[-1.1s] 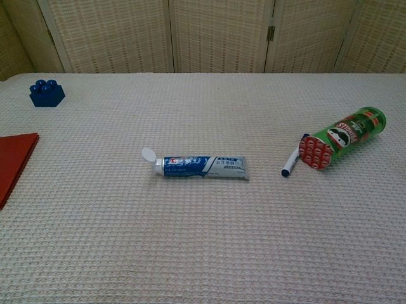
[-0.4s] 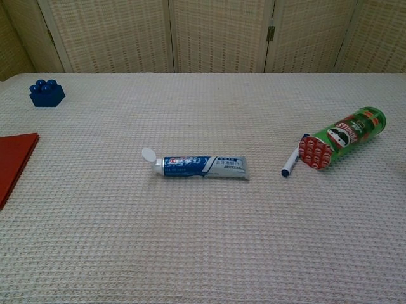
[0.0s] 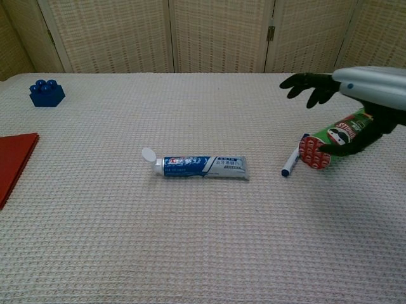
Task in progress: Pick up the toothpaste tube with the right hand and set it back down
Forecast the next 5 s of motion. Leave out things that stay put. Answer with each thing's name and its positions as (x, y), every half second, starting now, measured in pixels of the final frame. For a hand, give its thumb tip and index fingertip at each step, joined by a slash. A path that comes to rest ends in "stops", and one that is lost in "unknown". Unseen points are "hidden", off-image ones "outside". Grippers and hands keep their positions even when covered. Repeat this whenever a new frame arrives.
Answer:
blue and white toothpaste tube: (199, 167) (199, 167) (199, 167) (198, 170) (196, 157) (200, 143) (200, 147) (197, 153) (195, 152) (190, 151) (181, 161)
left robot hand: outside outside outside outside outside (21, 119)/(60, 110) (64, 150)/(117, 136) (81, 157)/(134, 143) (75, 165)/(127, 149) (63, 162)/(110, 128) (34, 122)/(81, 68)
right robot hand: (318, 148)/(280, 87) (231, 170)/(204, 130) (204, 177)/(187, 152) (196, 179)/(186, 160) (193, 166)/(183, 149) (195, 153)/(182, 136) (195, 158)/(181, 140) (192, 164)/(178, 145) (191, 161)/(178, 141) (187, 159)/(176, 136) (179, 168)/(171, 143)

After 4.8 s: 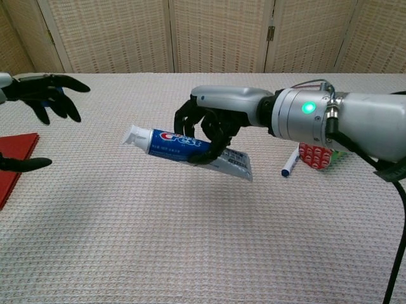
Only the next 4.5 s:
blue and white toothpaste tube: (190, 153) (163, 177) (118, 173) (98, 164) (94, 161) (112, 163) (150, 181) (160, 199) stops
left robot hand: (51, 161)/(89, 90) (0, 44)/(65, 25) (32, 24)/(104, 20) (70, 39)/(133, 24) (84, 38)/(140, 22) (75, 40)/(125, 21) (37, 51)/(82, 28) (19, 60)/(60, 35) outside outside
right robot hand: (188, 160)/(179, 135) (160, 186)/(154, 159) (114, 185)/(113, 152) (93, 176)/(97, 143) (88, 172)/(94, 139) (105, 174)/(109, 142) (151, 188)/(140, 153) (201, 160)/(175, 126) (242, 101)/(216, 80) outside

